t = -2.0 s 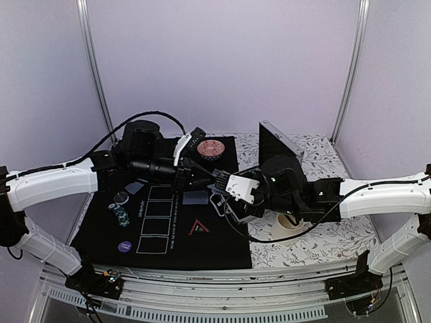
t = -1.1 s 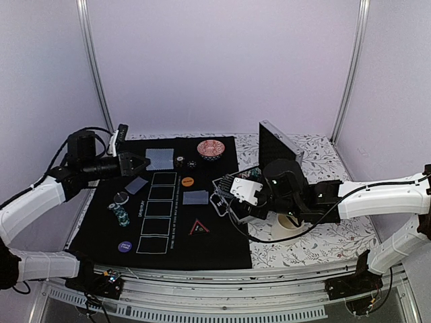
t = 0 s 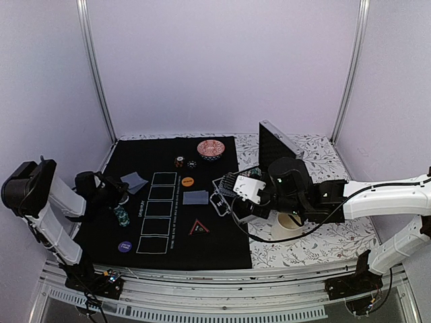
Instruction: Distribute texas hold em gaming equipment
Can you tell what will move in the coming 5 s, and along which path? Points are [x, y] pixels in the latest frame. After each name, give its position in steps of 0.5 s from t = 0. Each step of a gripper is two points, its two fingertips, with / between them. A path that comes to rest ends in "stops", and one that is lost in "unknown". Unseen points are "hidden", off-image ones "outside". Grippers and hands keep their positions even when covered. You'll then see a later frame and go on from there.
three of diamonds card: [231, 185] [231, 186] [229, 186] [227, 185] [225, 184] [224, 186] [224, 185] [224, 184] stops
left gripper: [128, 184]/[128, 186] [131, 184]/[129, 192] [154, 180]/[156, 192] [178, 176]/[182, 191] [202, 171]/[209, 191] [212, 171]/[216, 190] [219, 174]/[217, 187] [217, 174]/[216, 183] [215, 178]/[214, 183] stops

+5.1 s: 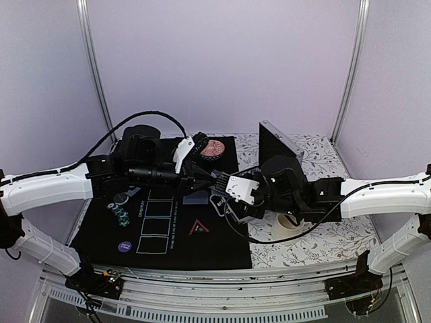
three of diamonds card: [222, 182] [213, 176] [179, 201] [159, 236] [155, 241] [146, 238] [129, 233] [130, 234] [131, 234] [136, 237] [144, 244]
eight of diamonds card: hidden [226, 186] [234, 185] stops
deck of blue-backed cards: [225, 186] [226, 186] [234, 186] stops
left gripper: [215, 178]/[215, 180] [206, 175]/[206, 177] [170, 199]/[170, 201] [152, 233]/[152, 235] [148, 239]/[147, 241] [139, 235]/[138, 237] [126, 228]/[124, 230] [127, 229]/[125, 231] [128, 229]/[127, 230] [135, 234]/[135, 235] [149, 243]/[150, 244]
right gripper: [218, 180]/[220, 188] [218, 180]/[221, 189] [228, 179]/[230, 188] [229, 180]/[231, 189] [230, 181]/[232, 190] stops

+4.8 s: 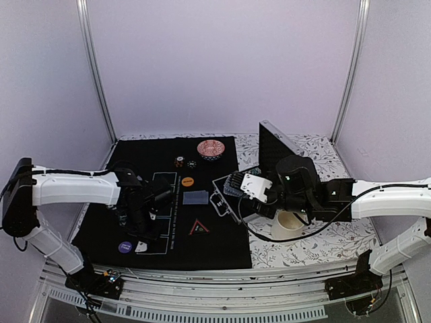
left gripper: [147, 242]/[148, 243] [152, 245]/[154, 246] [155, 244]/[156, 247] [183, 210]/[183, 215] [211, 176]/[209, 183] [218, 175]/[217, 186] [226, 176]/[224, 190] [224, 177]/[222, 190] [225, 176]/[224, 190] [227, 176]/[225, 187] [225, 178]/[224, 185]

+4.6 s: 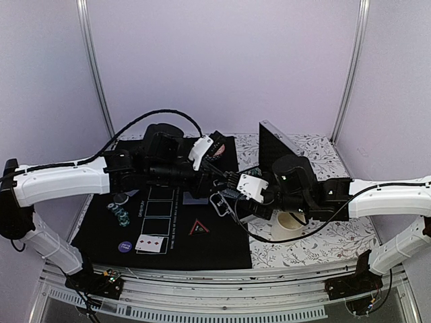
eight of diamonds card: [233, 186] [230, 187] [227, 187] [220, 184] [214, 181] [197, 174] [160, 178] [143, 203] [144, 218] [152, 224] [157, 224]
left gripper: [228, 176]/[226, 186] [224, 179]/[223, 184] [219, 180]/[219, 182] [211, 178]/[211, 180] [203, 176]/[202, 178] [186, 171]/[185, 173] [155, 177]/[155, 178] [144, 203]/[145, 205] [147, 217]/[149, 219] [158, 222]/[159, 224] [161, 220]/[169, 224]

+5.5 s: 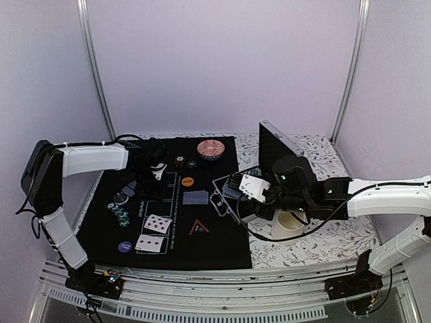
black two playing card: [234, 187] [234, 188] [234, 188] [234, 188] [234, 187] [233, 186] [233, 185] [231, 185] [228, 185] [225, 182] [198, 182]
left gripper: [145, 196]/[160, 200] [145, 210]/[156, 213] [143, 213]/[153, 216] [173, 192]/[180, 201] [208, 176]/[212, 191] [224, 176]/[224, 191] [228, 176]/[226, 187] [224, 177]/[224, 183] [221, 178]/[221, 180] [217, 176]/[216, 178] [189, 177]/[188, 179]

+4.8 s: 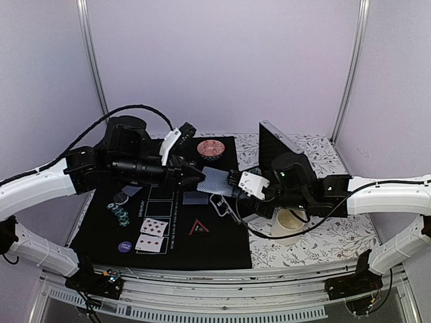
black two playing card: [215, 182] [161, 182] [144, 193] [144, 203] [153, 205] [154, 205] [155, 205] [156, 205] [157, 206] stops
left gripper: [205, 176]/[205, 178] [155, 178]/[153, 180] [143, 190]/[144, 192] [148, 200]/[149, 202] [159, 204]/[161, 206] [163, 201]/[176, 207] [156, 201]/[168, 205] [149, 201]/[158, 204] [143, 201]/[150, 203] [147, 203]/[154, 205] [182, 168]/[185, 179]

